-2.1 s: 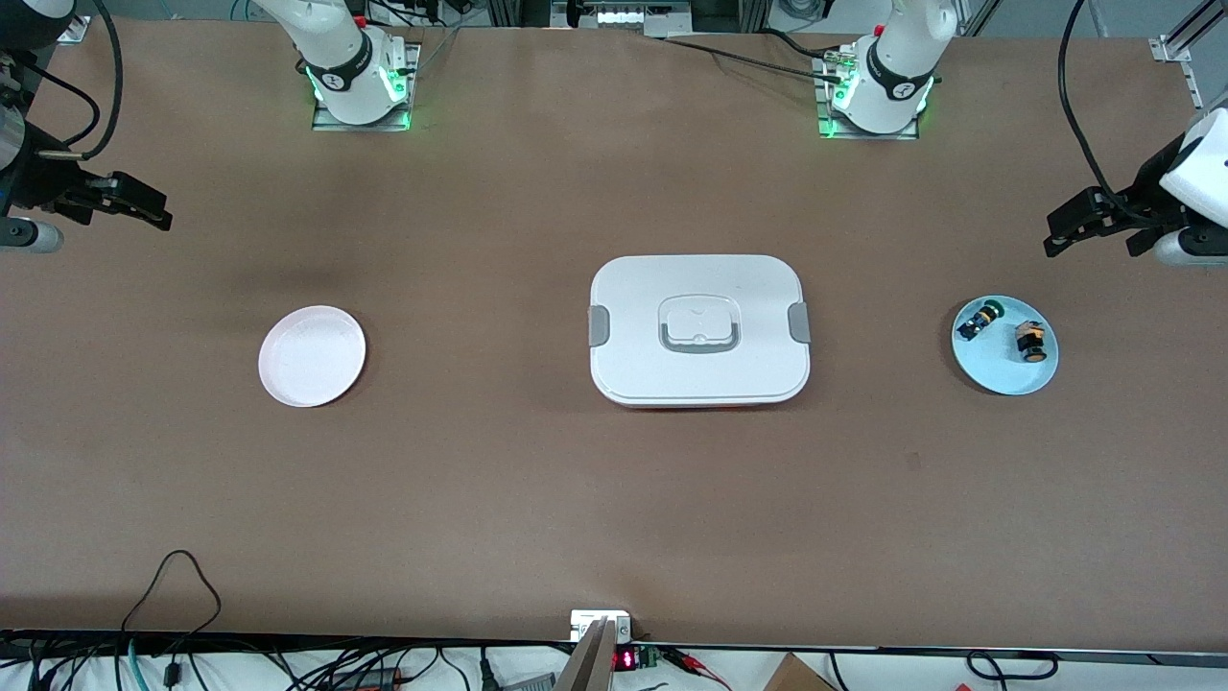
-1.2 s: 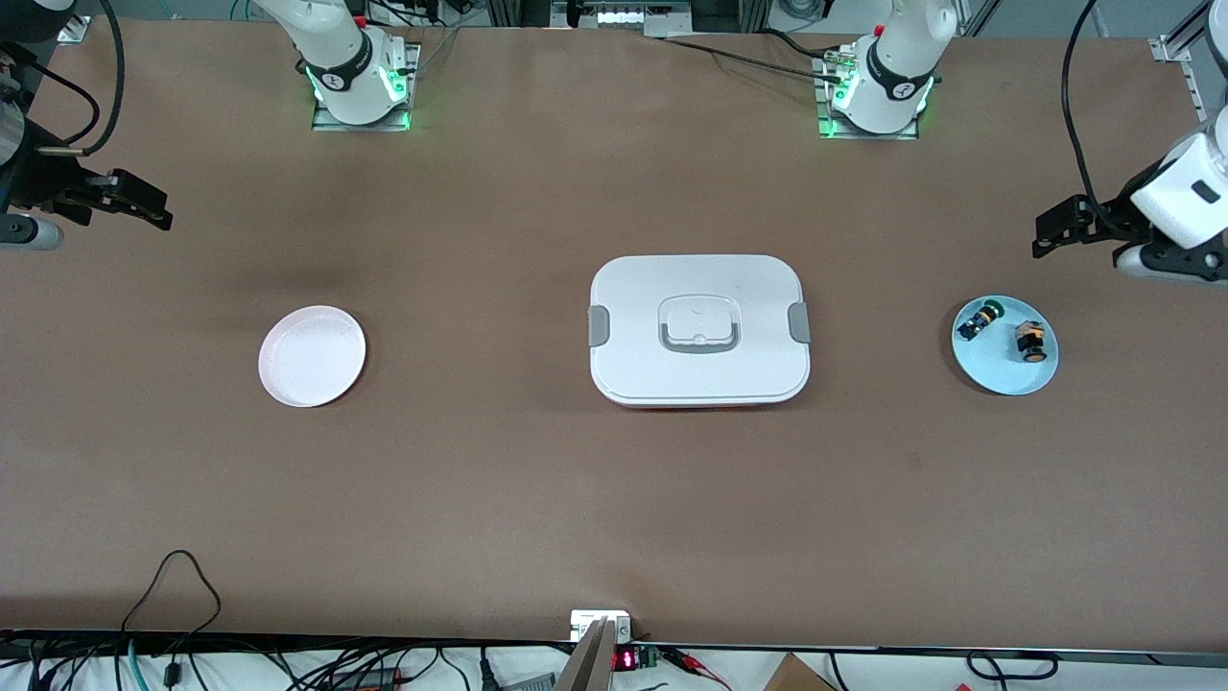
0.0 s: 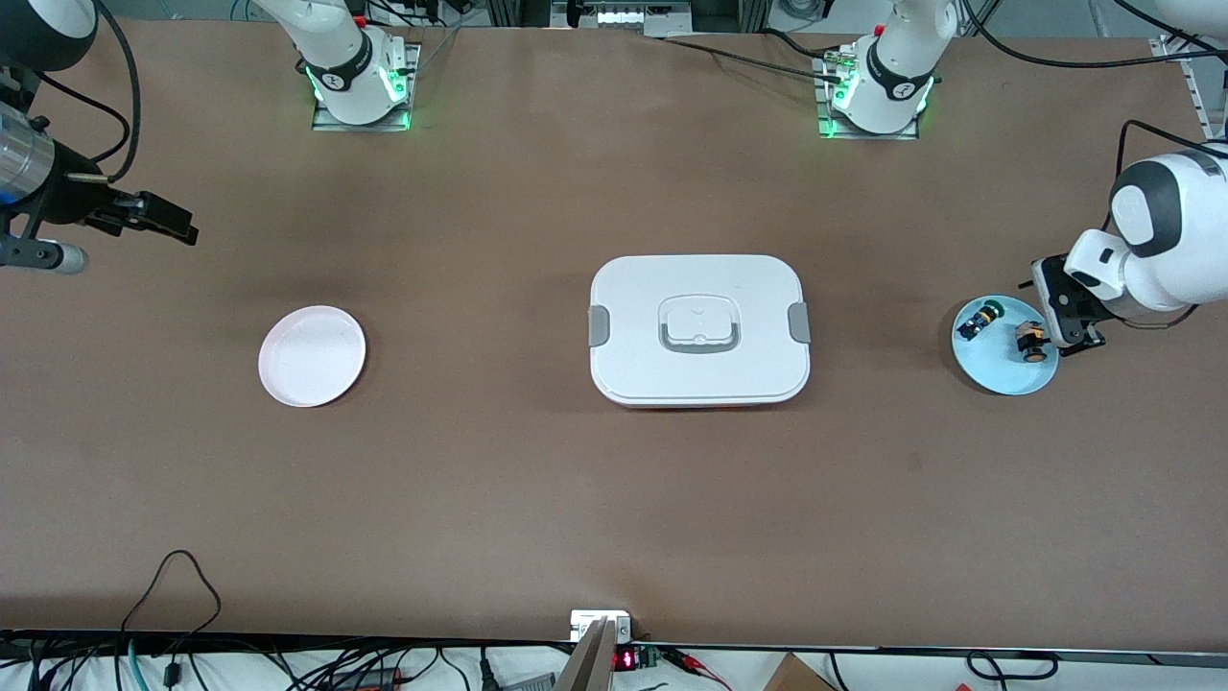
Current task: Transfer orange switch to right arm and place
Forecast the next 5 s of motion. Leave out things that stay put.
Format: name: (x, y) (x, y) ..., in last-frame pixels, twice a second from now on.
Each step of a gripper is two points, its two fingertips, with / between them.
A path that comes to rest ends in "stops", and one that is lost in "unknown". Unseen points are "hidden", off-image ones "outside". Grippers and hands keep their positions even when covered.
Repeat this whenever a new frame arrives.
orange switch: (1030, 342) (1030, 342) (1030, 342) (1030, 342) (1030, 342) (1024, 341) (970, 334) (868, 320) (764, 300) (675, 278) (636, 277)
robot's left gripper: (1023, 289)/(1040, 340) (1039, 311)/(1047, 360) (1036, 310)/(1042, 357) (1031, 314)/(1037, 360) (1026, 319)/(1031, 360) (1030, 327)/(1034, 363) (969, 317)/(974, 356) (865, 299)/(867, 343) (761, 277)/(759, 327) (668, 247)/(666, 304) (629, 250)/(631, 308)
robot's right gripper: (124, 231)/(192, 239) (139, 232)/(206, 242) (167, 239)/(233, 247) (278, 247)/(325, 242) (378, 246)/(397, 226) (465, 255)/(467, 230) (542, 245)/(540, 211) (583, 257)/(580, 228) (613, 257)/(609, 234) (621, 264)/(620, 242) (625, 263)/(624, 241)

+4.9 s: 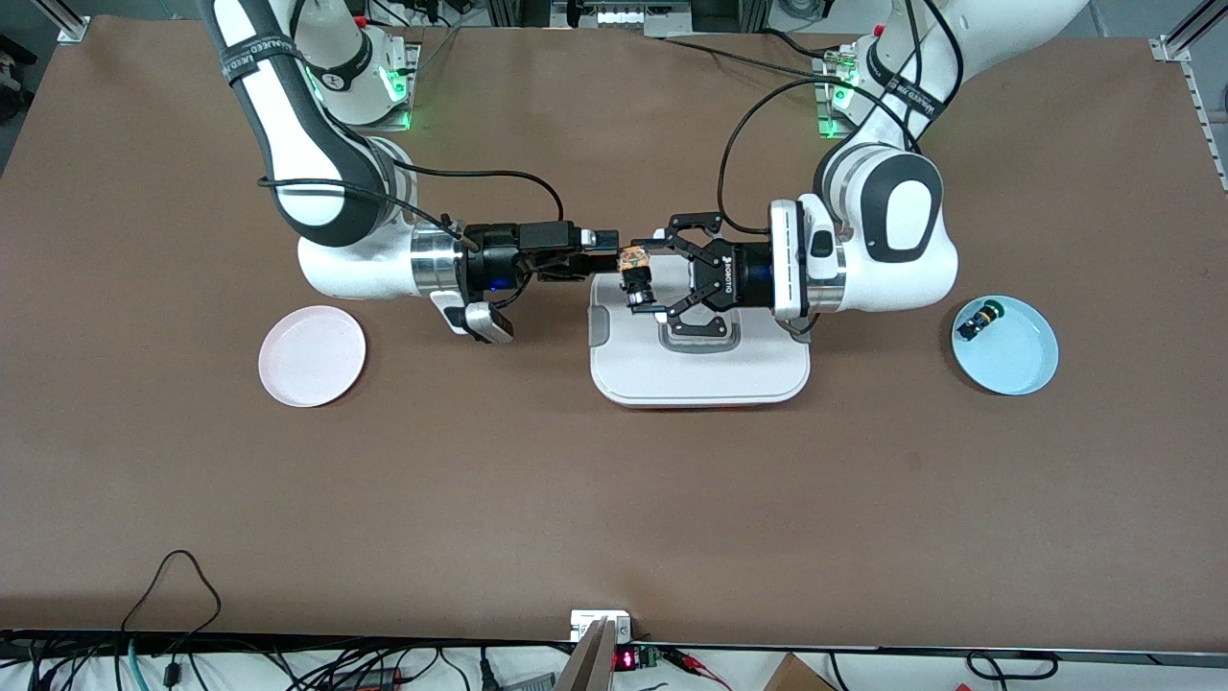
orange switch: (637, 276) (630, 280) (629, 282) (628, 282) (627, 282) (627, 282) (627, 282) (597, 299) (529, 322) (428, 326) (329, 331)
robot's left gripper: (631, 249)/(632, 307) (623, 251)/(625, 309) (623, 253)/(626, 312) (622, 254)/(626, 313) (622, 253)/(625, 312) (621, 252)/(625, 312) (625, 246)/(629, 318) (708, 286)/(718, 362) (890, 321)/(908, 392) (1024, 344)/(1058, 405) (1068, 353)/(1112, 407)
robot's right gripper: (624, 264)/(623, 242) (633, 259)/(633, 241) (635, 270)/(635, 252) (632, 278)/(629, 258) (636, 278)/(632, 259) (642, 272)/(640, 263) (642, 273)/(640, 263) (629, 283)/(628, 272) (534, 318)/(538, 305) (424, 321)/(434, 306) (306, 340)/(314, 321)

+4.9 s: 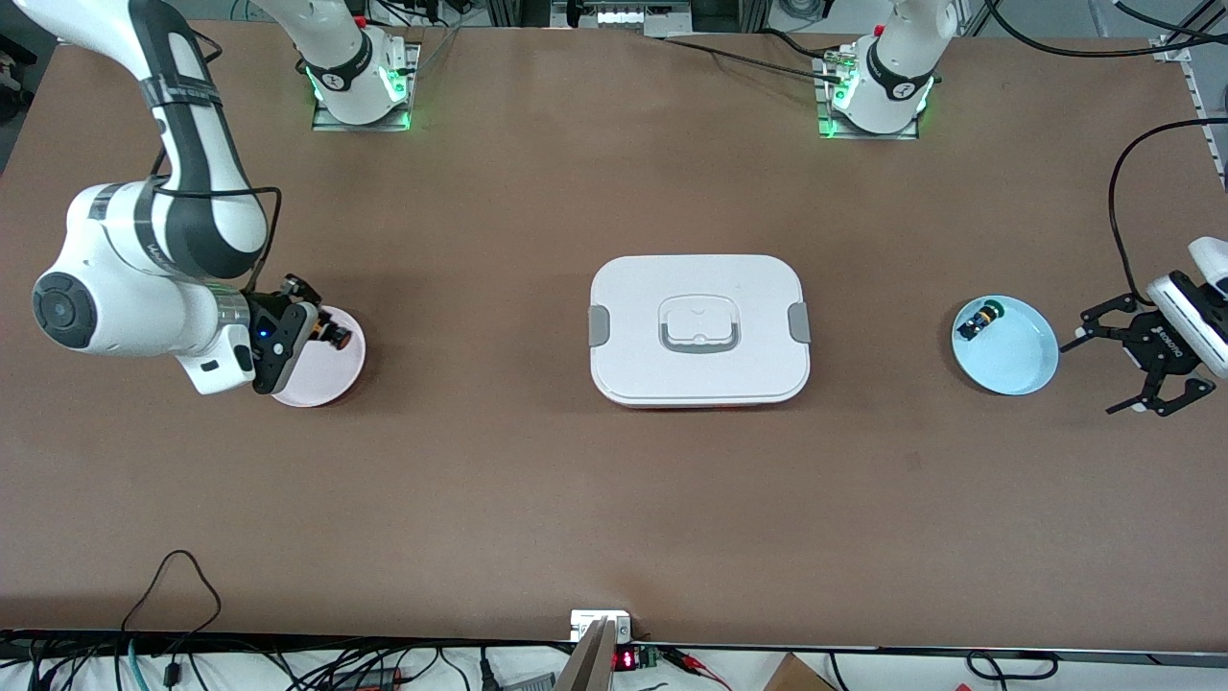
orange switch: (330, 330) (324, 341) (317, 347) stops
robot's left gripper: (1064, 354)/(1106, 410) (1101, 337)/(1162, 379) (1075, 302)/(1146, 314) (1048, 257)/(1118, 249) stops
robot's right gripper: (315, 336)/(324, 317) (299, 360)/(303, 341) (306, 360)/(306, 342) (302, 362)/(302, 344) (296, 377)/(300, 339) (255, 396)/(286, 344) (269, 340)/(318, 310) (244, 279)/(305, 271) (112, 280)/(186, 284) (112, 266)/(184, 269) (94, 245)/(168, 248)

